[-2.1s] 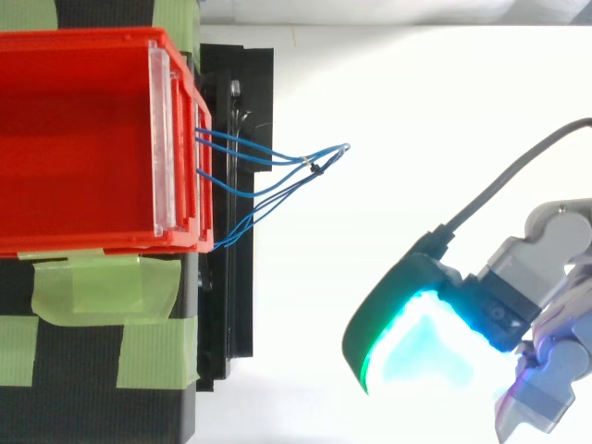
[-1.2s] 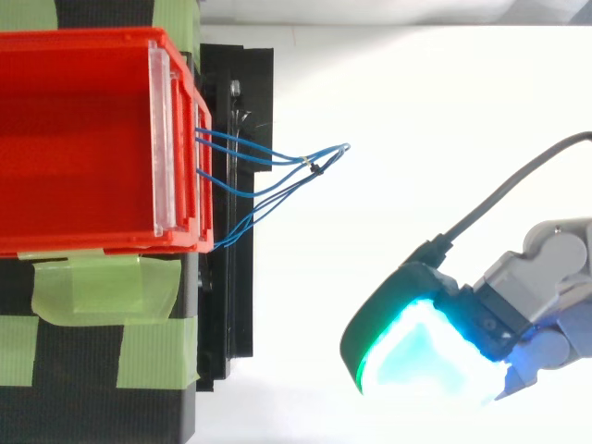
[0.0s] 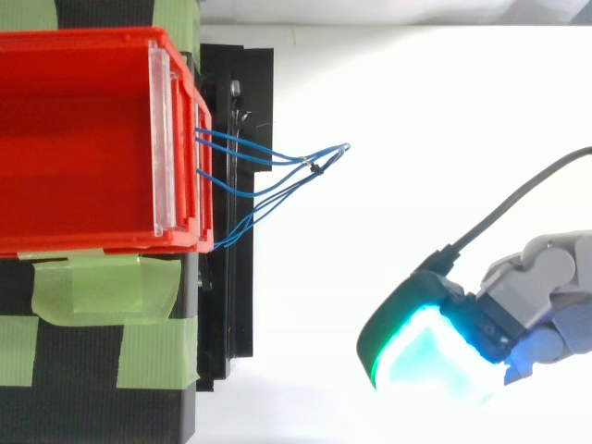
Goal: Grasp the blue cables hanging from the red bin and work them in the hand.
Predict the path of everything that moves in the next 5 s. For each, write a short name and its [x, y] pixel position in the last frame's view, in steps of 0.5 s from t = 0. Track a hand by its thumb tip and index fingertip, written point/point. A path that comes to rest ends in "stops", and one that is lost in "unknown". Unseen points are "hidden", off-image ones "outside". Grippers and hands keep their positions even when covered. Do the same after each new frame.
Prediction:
robot hand: [590, 442]/[391, 389] [590, 442]/[401, 382] [590, 419]/[412, 342] [590, 388]/[424, 294] [590, 292]/[409, 209] [563, 267]/[373, 200] [563, 237]/[370, 171] [557, 190]/[363, 120] [551, 185]/[355, 112] [514, 179]/[328, 109] [463, 171]/[294, 110]

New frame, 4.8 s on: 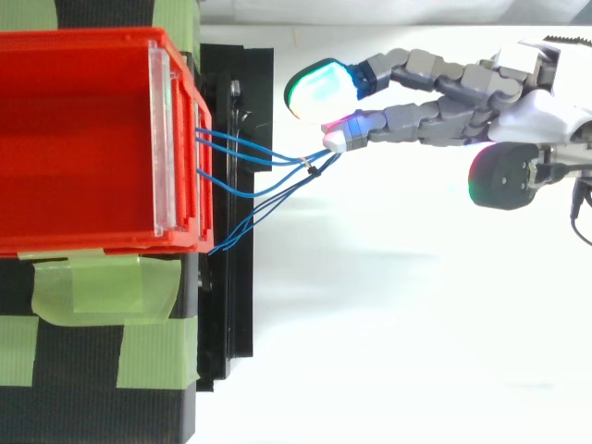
blue cable bundle: [273, 178] [273, 179] [267, 186] [270, 188] [277, 198] [281, 209] [283, 215] [288, 225] [306, 224] [322, 213] [337, 205]
robot hand: [464, 175]/[293, 112] [461, 166]/[295, 107] [436, 175]/[284, 117] [408, 187]/[266, 131] [394, 202]/[256, 147] [388, 218]/[253, 163] [381, 232]/[250, 178] [376, 251]/[247, 199] [394, 269]/[245, 215] [410, 270]/[253, 215] [427, 279]/[297, 246]

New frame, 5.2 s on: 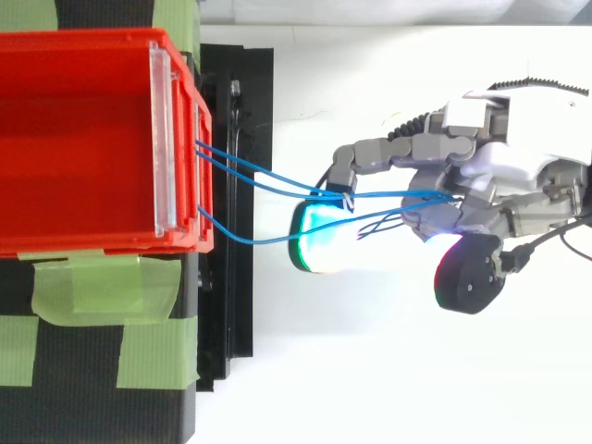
blue cable bundle: [344, 203] [349, 200] [350, 199] [355, 192] [364, 180] [368, 164] [364, 162] [356, 161] [354, 153] [354, 145] [356, 138]
robot hand: [435, 287]/[324, 268] [425, 286]/[359, 284] [426, 281]/[360, 281] [437, 261]/[363, 273] [447, 244]/[373, 261] [448, 213]/[373, 235] [443, 214]/[367, 229] [429, 209]/[352, 219] [428, 183]/[343, 199] [422, 163]/[341, 181] [414, 145]/[341, 164]

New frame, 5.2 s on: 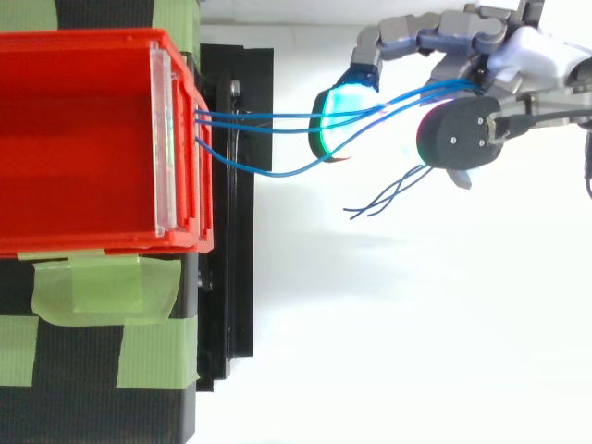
blue cable bundle: [356, 135] [357, 130] [359, 126] [360, 121] [359, 123] [357, 125] [353, 125] [345, 139] [344, 159] [343, 185] [341, 184]
robot hand: [412, 138]/[341, 157] [406, 125]/[348, 149] [401, 113]/[355, 141] [395, 100]/[362, 133] [386, 103]/[359, 135] [376, 107]/[356, 137] [364, 107]/[346, 134] [340, 124]/[325, 147] [333, 153]/[319, 171] [332, 190]/[318, 202] [334, 191]/[319, 200]

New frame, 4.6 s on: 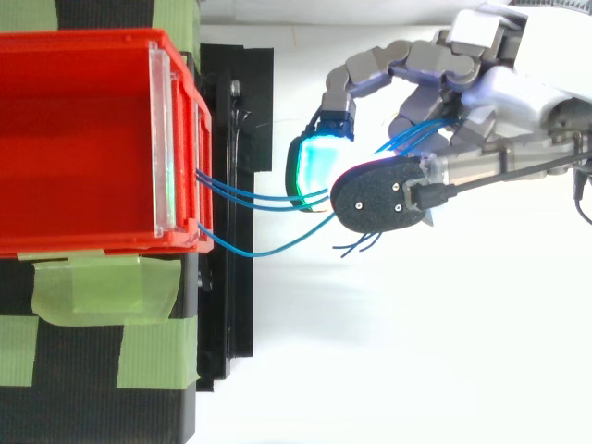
blue cable bundle: [342, 191] [340, 182] [340, 185] [338, 176] [336, 165] [335, 157] [336, 161] [336, 164] stops
robot hand: [331, 198]/[317, 208] [335, 190]/[320, 198] [335, 191]/[322, 202] [333, 179]/[319, 189] [332, 163]/[315, 173] [331, 154]/[313, 161] [337, 169]/[318, 168] [343, 183]/[322, 175] [354, 192]/[327, 182] [349, 191]/[326, 183] [336, 190]/[322, 181]

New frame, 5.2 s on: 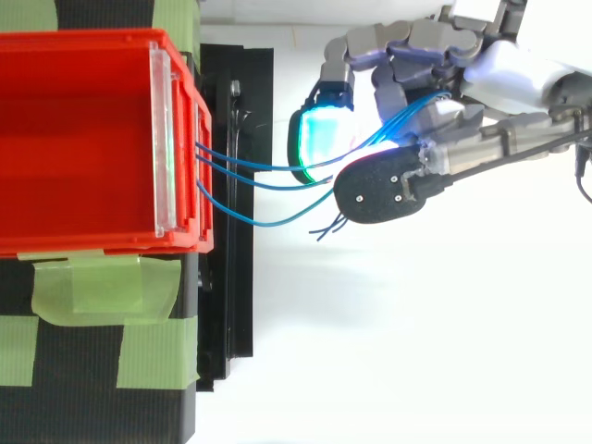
blue cable bundle: [335, 166] [337, 167] [336, 165] [335, 163] [333, 158] [330, 152] [331, 151] [332, 152] [331, 145] [328, 137] [328, 145]
robot hand: [333, 190]/[321, 179] [342, 179]/[323, 185] [339, 178]/[319, 181] [335, 177]/[316, 176] [333, 174]/[312, 170] [332, 168]/[309, 162] [333, 168]/[308, 162] [333, 168]/[306, 162] [328, 159]/[301, 153] [316, 146]/[291, 140] [319, 162]/[295, 154]

